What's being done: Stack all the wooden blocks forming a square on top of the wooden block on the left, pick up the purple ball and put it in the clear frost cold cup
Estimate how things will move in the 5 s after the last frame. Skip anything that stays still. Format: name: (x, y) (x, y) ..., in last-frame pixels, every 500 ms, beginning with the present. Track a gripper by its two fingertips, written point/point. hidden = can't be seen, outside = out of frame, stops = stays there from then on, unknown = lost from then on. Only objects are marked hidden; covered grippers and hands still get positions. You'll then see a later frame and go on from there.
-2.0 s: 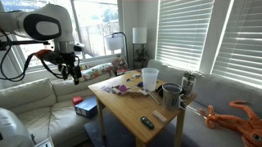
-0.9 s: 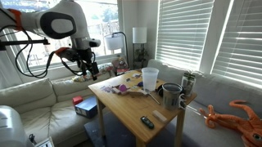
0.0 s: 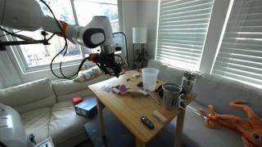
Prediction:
gripper: (118, 77)/(108, 74) (119, 79)/(109, 75) (120, 87)/(111, 82) (119, 91)/(110, 86) (119, 93)/(111, 88) (119, 94)/(111, 89) (118, 94)/(112, 89) (115, 90)/(112, 88) (116, 86)/(111, 84) (120, 89)/(113, 84) (119, 94)/(112, 88)

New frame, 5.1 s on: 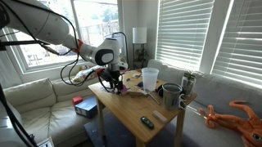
light wooden block: (116, 90) (116, 91) (115, 91) (114, 89) (113, 87) (113, 85) (114, 83) (114, 82) (115, 83) (116, 84) (117, 85)
gripper: (119, 93)/(112, 88) (118, 93)/(112, 88) (118, 94)/(111, 89) (118, 94)/(112, 89) (116, 91)/(109, 87) (117, 83)/(108, 83) (120, 81)/(110, 81) (120, 81)/(110, 83) (121, 81)/(111, 84) stops

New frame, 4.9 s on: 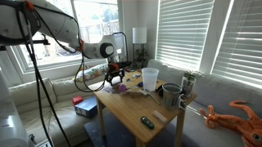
gripper: (121, 82)/(112, 86) (121, 82)/(113, 86) (122, 82)/(114, 85) (122, 82)/(114, 86) (121, 83)/(113, 86) (121, 82)/(113, 86) (123, 80)/(113, 84) (125, 79)/(113, 82) (125, 80)/(113, 82) (127, 82)/(114, 82) (129, 84)/(118, 83)

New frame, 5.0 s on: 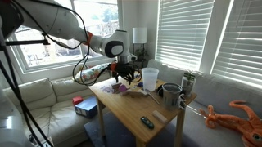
light wooden block: (126, 92) (126, 92) (126, 92) (126, 92) (126, 92) (126, 90) (122, 82) (116, 77) (116, 79) (116, 80) (116, 82)
gripper: (129, 84)/(118, 83) (131, 86)/(119, 87) (130, 89)/(119, 92) (131, 89)/(121, 93) (131, 91)/(121, 95) (130, 90)/(122, 94) (127, 82)/(118, 86) (120, 77)/(111, 81) (120, 79)/(111, 81) (120, 80)/(111, 83) (120, 82)/(111, 84)

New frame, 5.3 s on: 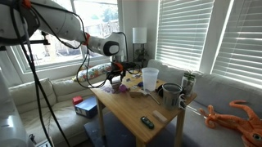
gripper: (121, 82)/(112, 84) (121, 82)/(111, 84) (123, 81)/(112, 84) (126, 80)/(114, 80) (131, 82)/(118, 82) (132, 84)/(119, 83) (139, 88)/(125, 86) (143, 91)/(130, 90) (143, 92)/(130, 91) (142, 93)/(131, 92) (140, 91)/(129, 90)

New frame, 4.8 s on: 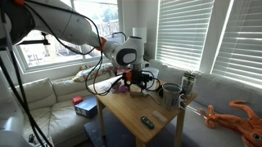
light wooden block: (136, 94) (129, 86) (119, 79) (115, 77) (116, 79) stops
gripper: (141, 93)/(130, 92) (135, 86)/(124, 86) (124, 78)/(113, 79) (120, 75)/(110, 77) (120, 77)/(111, 80) stops

